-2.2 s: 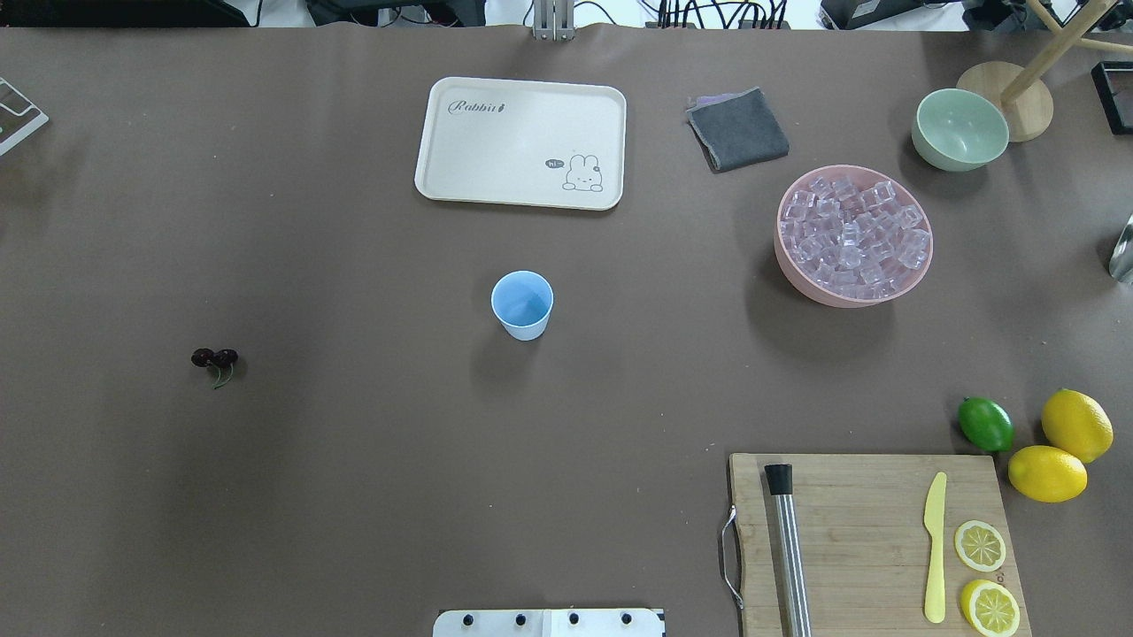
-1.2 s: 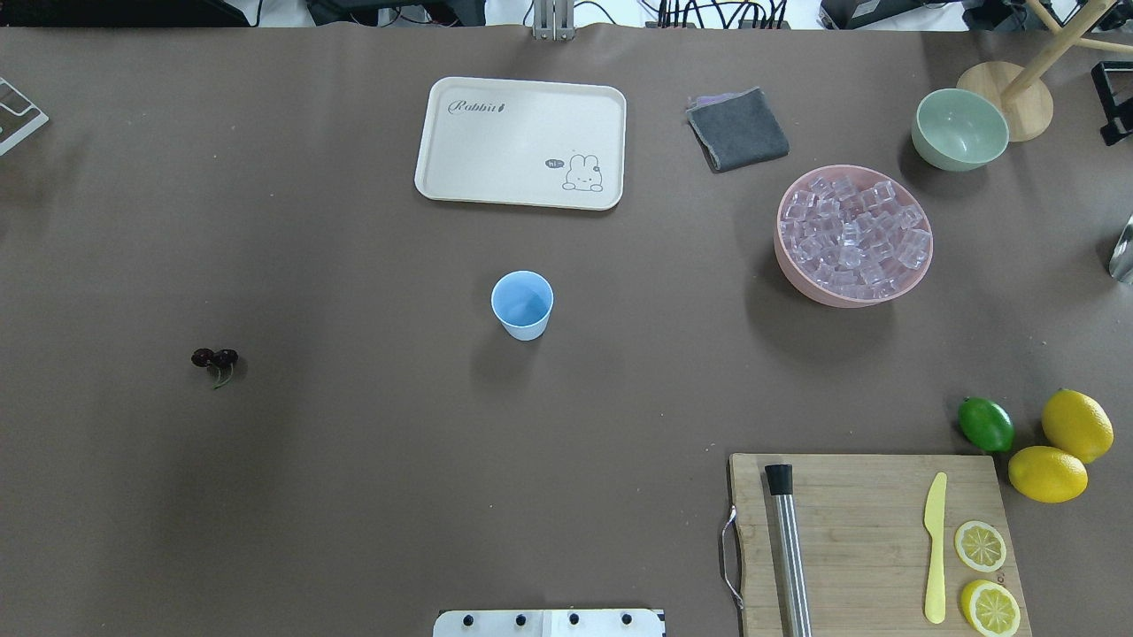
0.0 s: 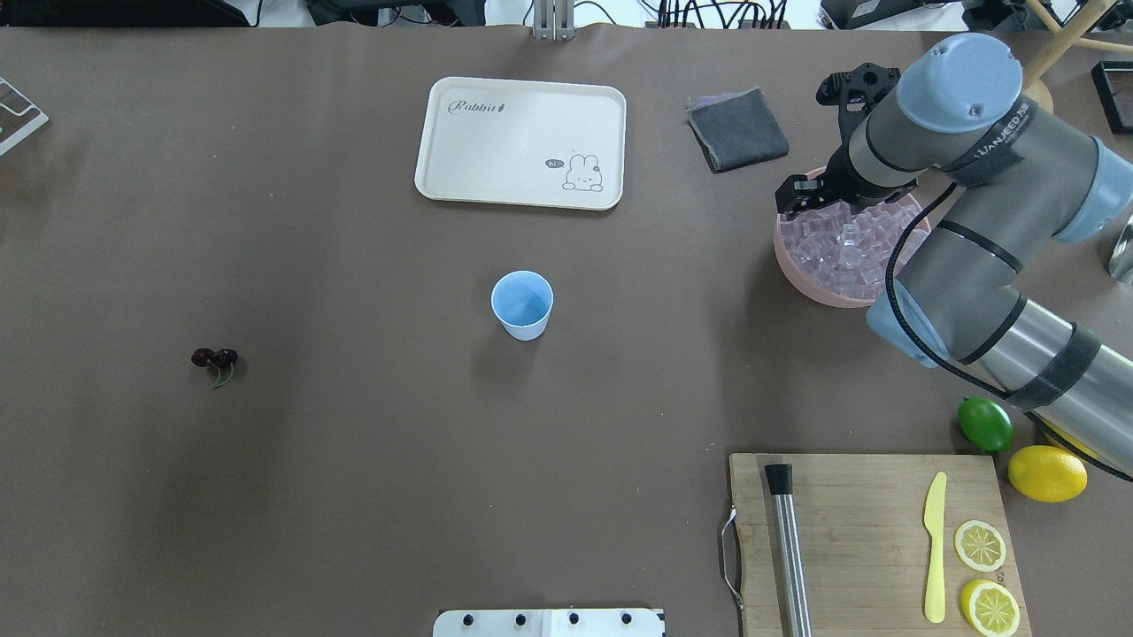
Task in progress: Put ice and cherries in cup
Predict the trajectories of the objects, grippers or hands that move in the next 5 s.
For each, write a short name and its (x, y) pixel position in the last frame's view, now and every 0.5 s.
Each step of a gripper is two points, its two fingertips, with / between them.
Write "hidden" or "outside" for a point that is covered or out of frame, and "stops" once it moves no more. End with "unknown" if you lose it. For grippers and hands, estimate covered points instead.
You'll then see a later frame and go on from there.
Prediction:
clear ice cube: (848, 234) (848, 234) (848, 234) (848, 234) (848, 234) (848, 234) (848, 236) (848, 237) (847, 229) (811, 201) (681, 178)
robot gripper: (791, 218)/(823, 212) (809, 221)/(839, 216) (826, 234)/(856, 228) (830, 239)/(859, 232) (833, 241)/(860, 232) (834, 241)/(860, 233) (836, 243)/(860, 235) (837, 244)/(860, 237) (837, 236)/(860, 229) (800, 208)/(823, 202) (669, 183)/(693, 179)

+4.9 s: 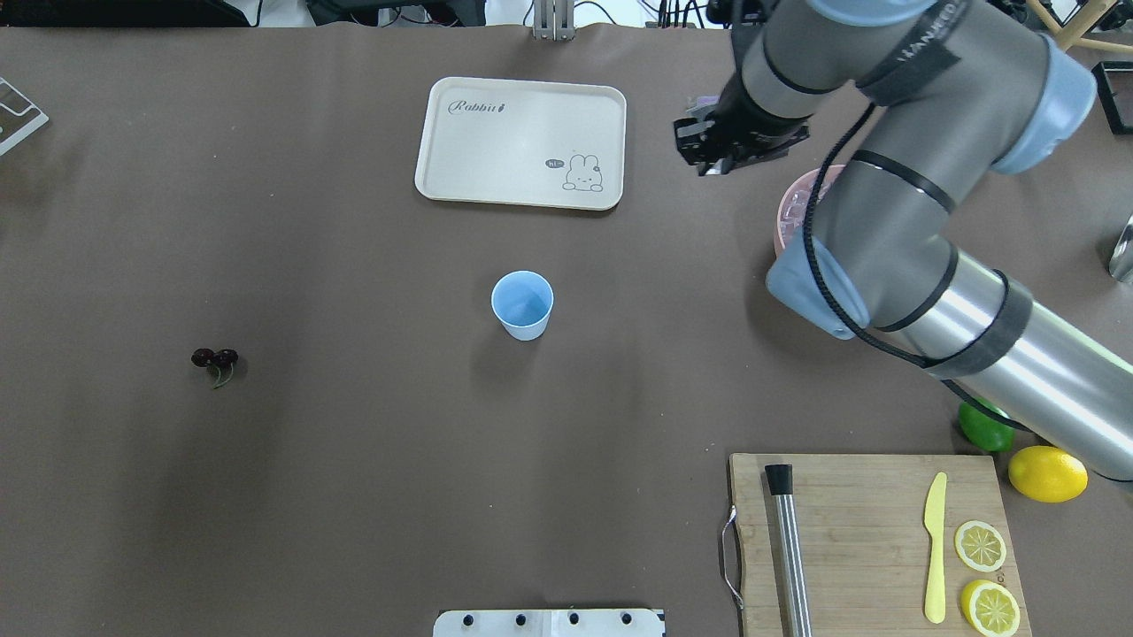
clear ice cube: (713, 166) (551, 223) hidden hidden hidden hidden hidden (526, 310) stops
robot gripper: (701, 172)/(726, 168) (540, 227)/(565, 223) (505, 266)/(530, 262) (502, 277)/(529, 274) (504, 283)/(532, 281) (506, 289)/(536, 287) (596, 246)/(626, 238) (697, 206)/(726, 192) (764, 219)/(792, 204) (830, 232)/(857, 216) (830, 247)/(857, 232)

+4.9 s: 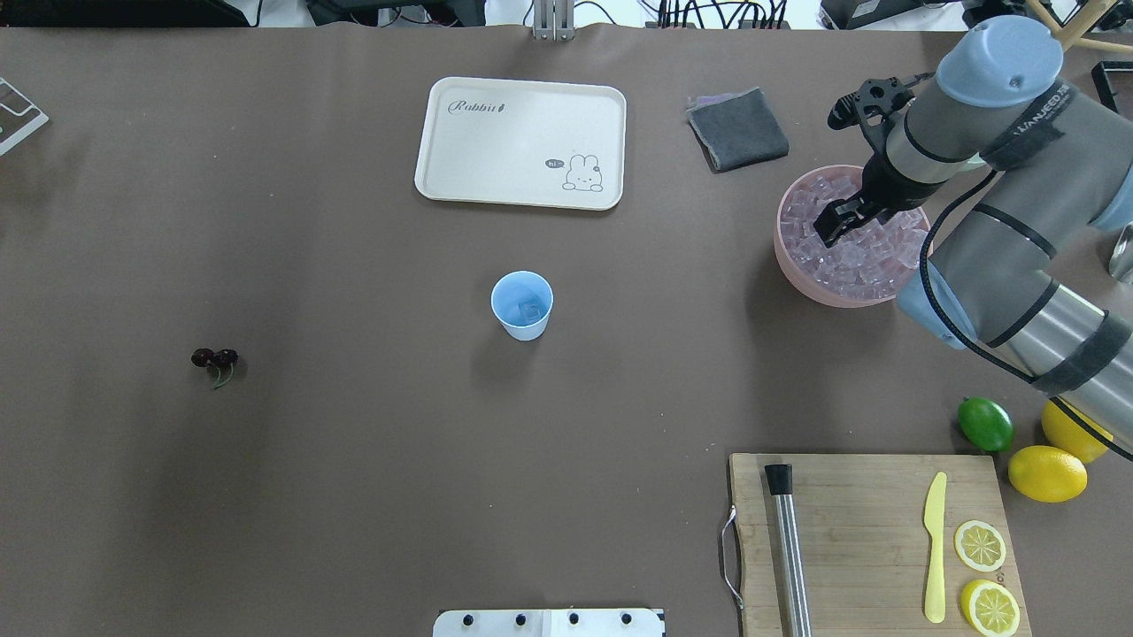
clear ice cube: (852, 257) (852, 257) (852, 260) (853, 264) (855, 262) (856, 260) (830, 250) (724, 230) (578, 247) (526, 275) (521, 301)
robot gripper: (830, 244)/(857, 228) (829, 260)/(858, 244) (832, 267)/(863, 252) (836, 272)/(867, 258) (839, 271)/(867, 256) (842, 269)/(867, 254) (817, 259)/(840, 246) (709, 239)/(734, 229) (568, 259)/(591, 254) (514, 280)/(540, 277) (505, 294)/(538, 291)

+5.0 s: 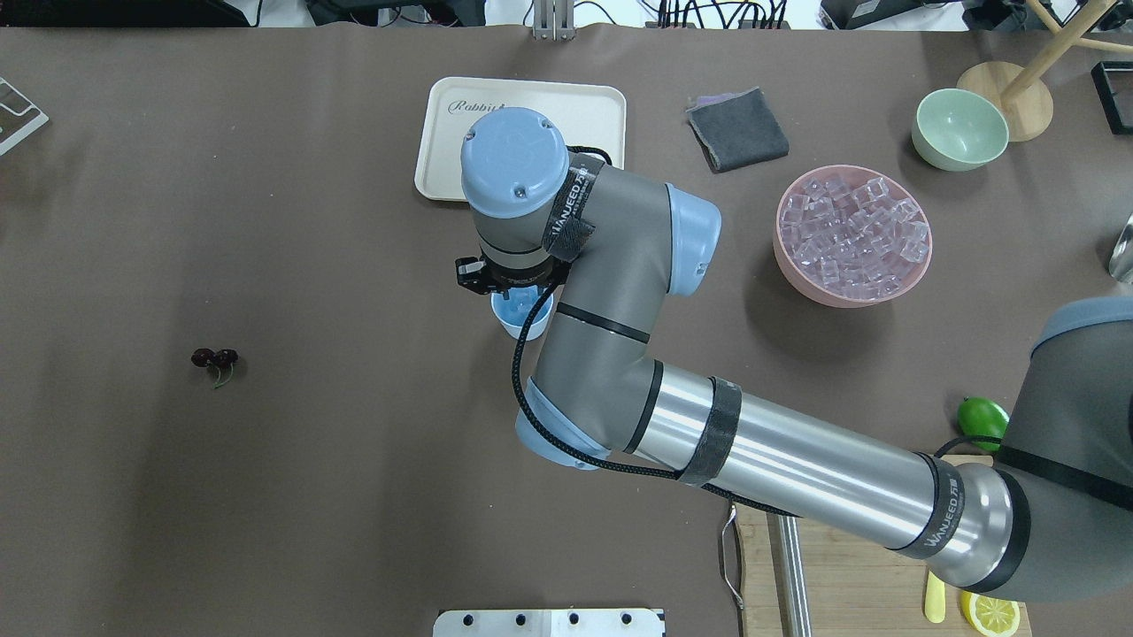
robot gripper: (505, 296)/(538, 292) (563, 244)/(594, 235) (742, 198)/(769, 182) (783, 199)/(808, 181) (824, 200)/(847, 180) (847, 207)/(868, 186) (838, 227)/(859, 206) (839, 234)/(857, 214) (843, 231)/(859, 213) stops

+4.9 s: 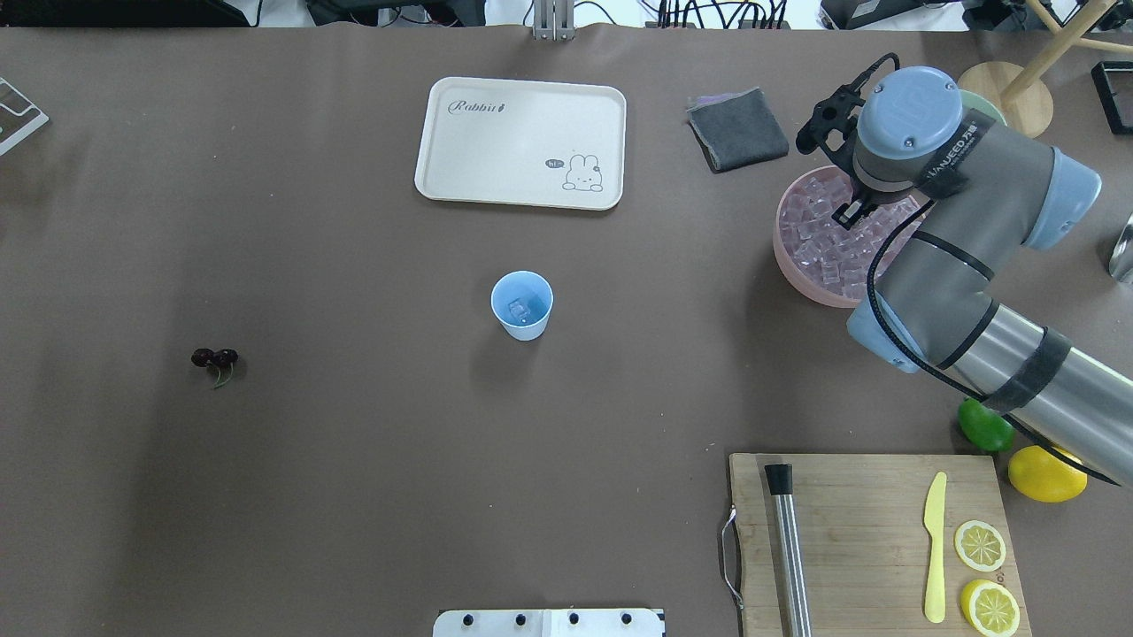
robot gripper: (846, 228)/(860, 212) (847, 228)/(861, 212) (849, 228)/(863, 212) (848, 227)/(862, 211) (852, 235)/(869, 216) (851, 252)/(869, 232) (849, 257)/(867, 237) (847, 262)/(865, 242) (843, 266)/(861, 248) stops

